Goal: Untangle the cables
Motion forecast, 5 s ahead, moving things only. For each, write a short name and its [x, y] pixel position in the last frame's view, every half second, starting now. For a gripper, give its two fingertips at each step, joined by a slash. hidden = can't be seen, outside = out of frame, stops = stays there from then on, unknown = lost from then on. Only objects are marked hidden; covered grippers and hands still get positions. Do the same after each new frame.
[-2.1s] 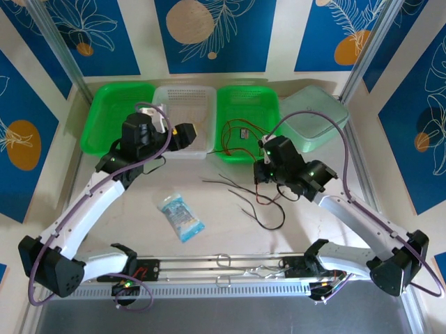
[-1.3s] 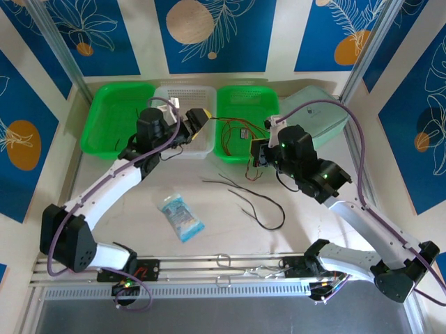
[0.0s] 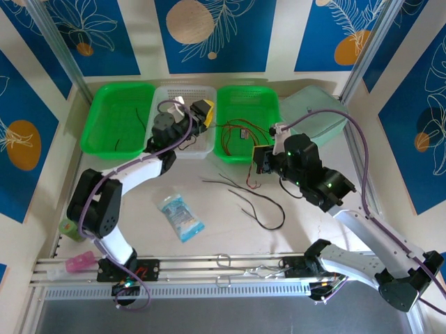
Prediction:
red cable: [254, 147] [254, 145] [254, 135] [254, 128] [256, 137] [237, 144] [231, 149] [231, 152] [231, 153] [230, 154] [228, 155]
black cable: [252, 141] [252, 140] [253, 131] [254, 125] [255, 132] [236, 140] [230, 145] [230, 148] [230, 150] stops
robot's left gripper: [213, 112]/[213, 104] [212, 112]/[213, 102] [215, 111]/[215, 100] [221, 110]/[221, 99] [218, 95]/[217, 94] [220, 96]/[220, 96] [225, 106]/[225, 106] stops
robot's right gripper: [256, 148]/[256, 148] [257, 147]/[257, 147] [257, 133]/[257, 133] [256, 128]/[256, 128] [258, 135]/[259, 135] [266, 133]/[279, 132] [238, 123]/[243, 121] [223, 119]/[226, 117] [225, 115]/[226, 115] [225, 115]/[225, 115] [230, 113]/[230, 113]

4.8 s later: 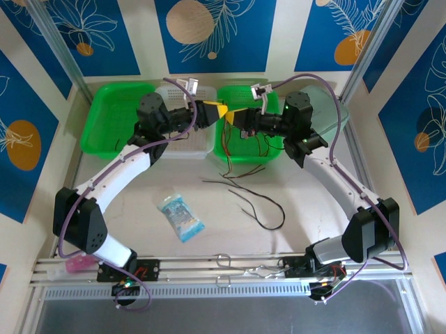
red cable: [229, 155] [228, 155] [228, 156] [226, 156] [227, 149] [233, 129] [233, 105] [265, 106] [303, 121] [350, 139] [373, 146]
black cable: [228, 152] [227, 152] [227, 152] [226, 153] [226, 145] [229, 125] [208, 109] [178, 115] [157, 129] [103, 158] [80, 175]
robot's left gripper: [224, 106]/[226, 108] [223, 105]/[225, 107] [223, 104]/[225, 105] [224, 105]/[224, 106] [220, 108]/[220, 108] [185, 101]/[185, 101] [119, 101]/[119, 101] [79, 119]/[79, 119] [52, 131]/[52, 131] [28, 143]/[28, 143] [39, 134]/[39, 134]
robot's right gripper: [227, 114]/[227, 114] [230, 113]/[230, 113] [228, 114]/[228, 114] [225, 118]/[225, 118] [234, 113]/[234, 113] [274, 102]/[274, 102] [310, 92]/[310, 92] [346, 95]/[346, 95] [389, 114]/[390, 114] [417, 129]/[417, 129] [408, 129]/[408, 129]

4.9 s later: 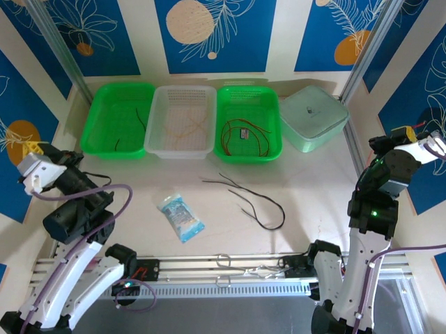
red cable: [380, 150] [346, 134] [269, 89] [253, 85] [252, 141] [250, 140] stops
black cable: [66, 177] [135, 167] [152, 170] [159, 170] [159, 170] [155, 170] [152, 170] [144, 151] [132, 106] [121, 76] [116, 77]
robot's left gripper: [30, 142]/[30, 142] [98, 108]/[98, 108] [114, 117]/[115, 117] [120, 126]/[120, 126] [118, 128]/[118, 128] [119, 129]/[120, 129] [115, 126]/[115, 126] [107, 88]/[107, 88] [83, 32]/[83, 32] outside [95, 33]/[95, 33]
robot's right gripper: [410, 130]/[410, 130] [386, 93]/[387, 93] [303, 32]/[303, 32] [272, 18]/[272, 18] [250, 100]/[250, 100] [253, 137]/[253, 137] [249, 126]/[266, 125] [255, 108]/[275, 107] [260, 118]/[280, 118] [270, 106]/[291, 108] [267, 107]/[288, 108]

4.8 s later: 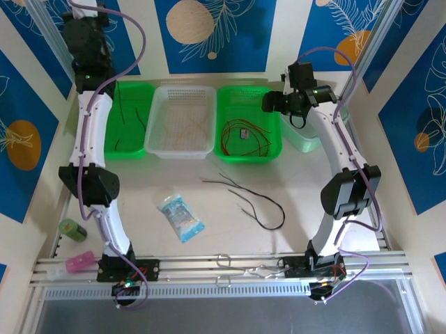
black cable: [114, 66] [119, 92] [125, 118] [129, 128] [131, 126] [134, 125] stops
black cable: [260, 199] [260, 199] [260, 199] [260, 199] [260, 199] [260, 199] [260, 199] [260, 199] [261, 202] [260, 196] [257, 183]
robot's left gripper: outside [103, 89]/[104, 89] [119, 125]/[120, 125] [117, 138]/[132, 128] [104, 111]/[127, 101] [140, 153]/[163, 148] [151, 163]/[173, 157] [152, 162]/[173, 156] [154, 161]/[175, 154] [160, 148]/[180, 142] [175, 127]/[193, 122]
robot's right gripper: [268, 106]/[289, 108] [267, 111]/[288, 112] [267, 111]/[288, 113] [270, 114]/[291, 116] [261, 134]/[282, 134] [236, 183]/[252, 178] [223, 183]/[235, 176] [222, 179]/[232, 172] [227, 178]/[227, 178] [230, 165]/[230, 164] [237, 129]/[237, 129]

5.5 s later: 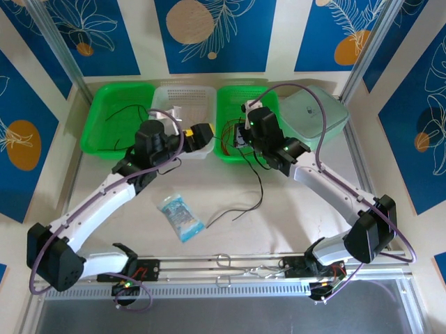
black cable: [254, 170] [254, 170] [250, 165] [228, 145] [223, 118] [208, 105] [167, 117] [122, 136] [120, 124] [118, 113] [119, 111]
black cable: [256, 186] [256, 186] [253, 180] [229, 153] [234, 122] [259, 112] [291, 122] [310, 154] [310, 150] [310, 145] [310, 141]
robot's left gripper: [195, 132]/[212, 128] [204, 142]/[222, 141] [219, 136]/[219, 136] [207, 108]/[207, 108] [172, 104]/[173, 104] [150, 101]/[150, 101] [97, 103]/[97, 103] [80, 105]/[81, 105] [61, 58]/[61, 58] [61, 33]/[62, 33] [104, 92]/[104, 91]
robot's right gripper: [239, 126]/[239, 126] [241, 128]/[241, 128] [248, 123]/[248, 123] [266, 105]/[266, 105] [284, 94]/[284, 94] [323, 84]/[323, 84] [370, 101]/[370, 101] [381, 113]/[381, 113] [378, 75]/[378, 75] [374, 68]/[374, 68] [371, 70]/[371, 70]

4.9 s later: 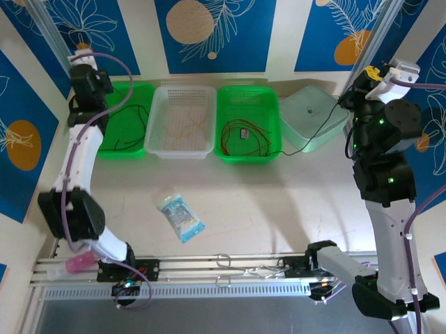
black cable: [116, 104] [127, 120] [130, 122] stops
black cable: [310, 141] [311, 142] [310, 143] [308, 142] [306, 141] [299, 130] [288, 105] [277, 80] [226, 75] [165, 75] [116, 75]
robot's left gripper: [90, 72]/[90, 72] [124, 124]/[124, 124] [116, 132]/[136, 122] [153, 77]/[175, 79] [252, 121]/[262, 141] [291, 142]/[296, 158] [305, 157]/[305, 158] [272, 118]/[272, 118] [207, 74]/[208, 75] [136, 63]/[137, 63] [114, 92]/[115, 92]
robot's right gripper: [371, 70]/[372, 70] [371, 73]/[371, 73] [369, 75]/[369, 75] [357, 74]/[357, 74] [346, 74]/[346, 74] [340, 76]/[340, 76] [336, 78]/[340, 78] [327, 75]/[364, 83] [343, 78]/[377, 91] [346, 78]/[379, 92] [347, 79]/[380, 93]

